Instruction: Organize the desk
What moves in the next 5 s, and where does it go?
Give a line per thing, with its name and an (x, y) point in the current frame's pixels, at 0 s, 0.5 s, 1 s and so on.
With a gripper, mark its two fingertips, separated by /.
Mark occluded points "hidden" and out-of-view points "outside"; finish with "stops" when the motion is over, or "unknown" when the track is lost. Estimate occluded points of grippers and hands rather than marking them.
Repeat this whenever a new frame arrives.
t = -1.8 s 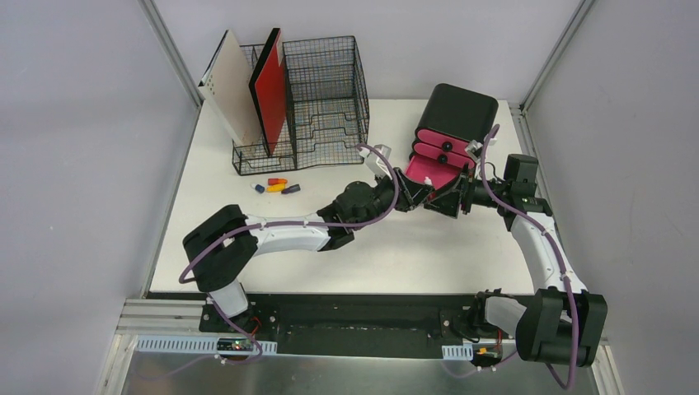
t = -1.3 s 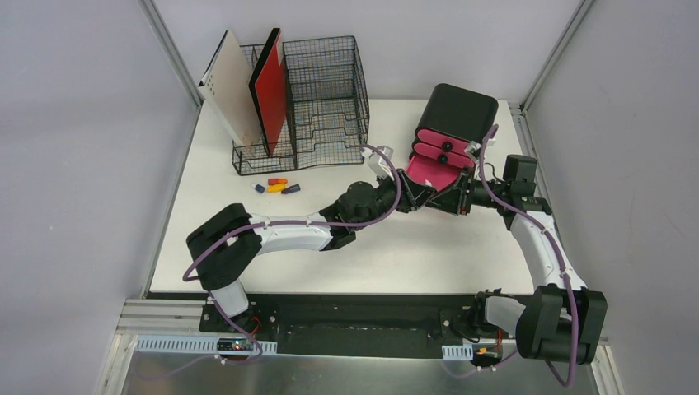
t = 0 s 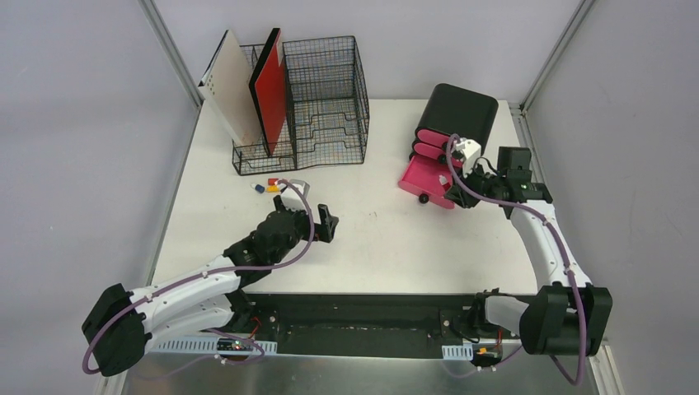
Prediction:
small red bottle with white cap: (446, 183) hidden (428, 181) (417, 180) (412, 179) stops
robot's left gripper: (307, 210)/(337, 217) (295, 219)/(325, 225) (294, 221)/(324, 225) (293, 223)/(323, 227) (292, 222)/(323, 225) (284, 200)/(315, 199) (277, 199)/(302, 187) (282, 200)/(294, 186) (286, 198)/(296, 183) (285, 199)/(293, 185) (286, 199)/(290, 193)
robot's right gripper: (445, 194)/(448, 191) (446, 186)/(451, 181) (442, 190)/(460, 177) (437, 199)/(453, 183) (440, 208)/(456, 190) stops

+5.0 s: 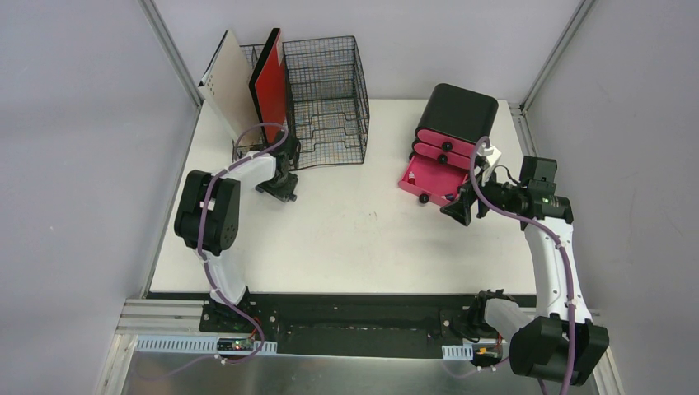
small dark blue bottle: (289, 195) (289, 204) (303, 217) (353, 203) (394, 198) (433, 193) (435, 192) (437, 190) (438, 192) stops
robot's left gripper: (286, 199)/(291, 192) (284, 206)/(287, 203) (300, 214)/(302, 211) (356, 202)/(359, 201) (406, 196)/(408, 197) (435, 195)/(437, 196) (439, 193)/(442, 194) (438, 192)/(443, 194) (421, 191)/(436, 202) (343, 185)/(371, 202) (316, 198)/(344, 213)
robot's right gripper: (441, 208)/(456, 190) (441, 208)/(455, 190) (435, 212)/(447, 193) (431, 215)/(438, 196) (430, 212)/(435, 196) (428, 211)/(431, 199) (429, 206)/(430, 202) (429, 206)/(430, 203) (429, 211)/(430, 208) (431, 211)/(433, 208) (442, 208)/(445, 205)

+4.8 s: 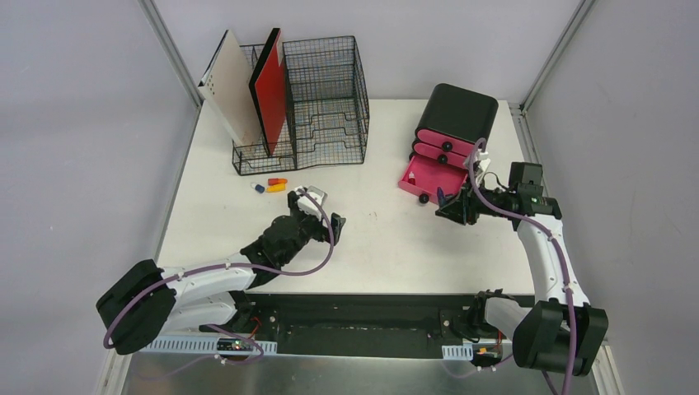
small dark blue bottle: (441, 196) hidden hidden hidden (419, 181) stops
robot's left gripper: (317, 201)/(345, 217) (310, 201)/(339, 215) (309, 201)/(338, 214) (309, 201)/(338, 214) (309, 201)/(338, 214) (310, 200)/(339, 214) (312, 194)/(342, 207) (297, 202)/(325, 208) (284, 203)/(309, 199) (270, 212)/(287, 195) (265, 198)/(275, 183)
robot's right gripper: (436, 211)/(439, 207) (446, 203)/(450, 199) (448, 181)/(453, 177) (440, 187)/(455, 175) (439, 192)/(454, 177) (443, 202)/(457, 188) stops

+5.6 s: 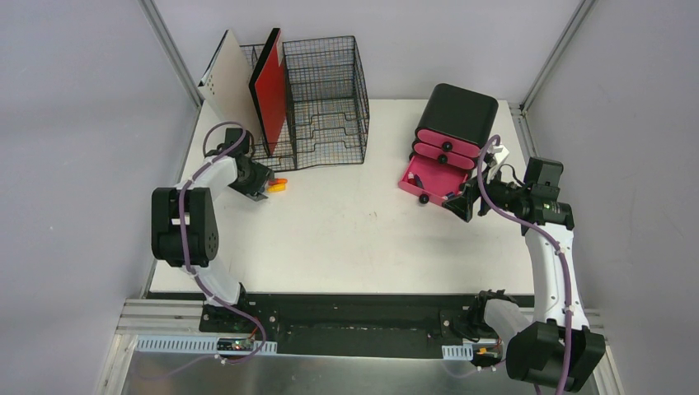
small yellow bottle: (275, 188) (275, 188) (274, 191) (279, 191) (291, 188) (303, 185) (331, 185) (358, 187) (363, 195) (368, 203) (369, 206)
robot's left gripper: (266, 195)/(274, 183) (272, 194)/(278, 183) (272, 195)/(278, 186) (273, 196)/(277, 190) (276, 199)/(279, 195) (302, 183)/(306, 180) (356, 186)/(358, 187) (362, 188)/(363, 191) (366, 195)/(367, 200) (370, 207)/(371, 211) (370, 207)/(372, 212)
robot's right gripper: (443, 202)/(458, 187) (443, 203)/(458, 187) (443, 203)/(458, 187) (443, 203)/(458, 187) (443, 202)/(458, 186) (440, 205)/(455, 189) (426, 212)/(433, 196) (404, 205)/(407, 185) (381, 198)/(382, 177) (376, 189)/(376, 173) (371, 203)/(371, 191)

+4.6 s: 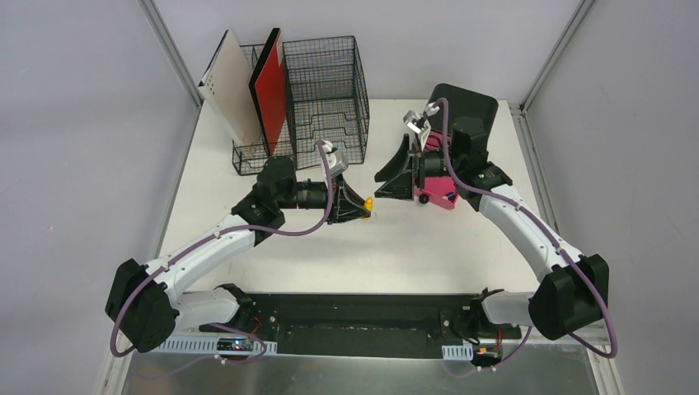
small yellow bottle: (369, 205) (369, 206) (368, 208) (375, 206) (390, 200) (435, 187) hidden (425, 180) stops
robot's left gripper: (371, 207)/(372, 211) (370, 207)/(372, 212) (372, 208)/(373, 213) (371, 206)/(373, 215) (358, 188)/(366, 217) (334, 172)/(350, 192) (327, 174)/(345, 190) (318, 170)/(339, 184) (294, 162)/(321, 171) (271, 168)/(296, 166) (249, 180)/(268, 169)
robot's right gripper: (375, 193)/(374, 178) (370, 206)/(370, 194) (367, 206)/(366, 201) (367, 205)/(367, 203) (390, 193)/(390, 191) (435, 179)/(438, 177) (452, 180)/(455, 178) (440, 186)/(462, 172) (440, 197)/(461, 179) (441, 202)/(460, 183) (442, 203)/(461, 184)

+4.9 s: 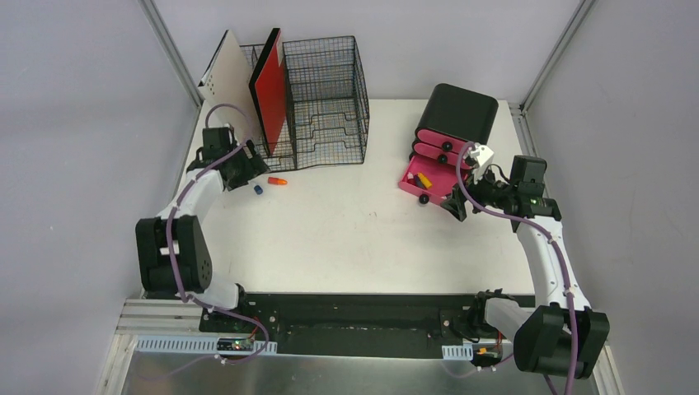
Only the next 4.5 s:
robot's left gripper: (248, 179)/(269, 168) (252, 195)/(265, 186) (254, 196)/(264, 190) (255, 197)/(264, 192) (254, 197)/(261, 193) (245, 196)/(263, 190) (245, 182)/(260, 179) (248, 188)/(261, 185) stops

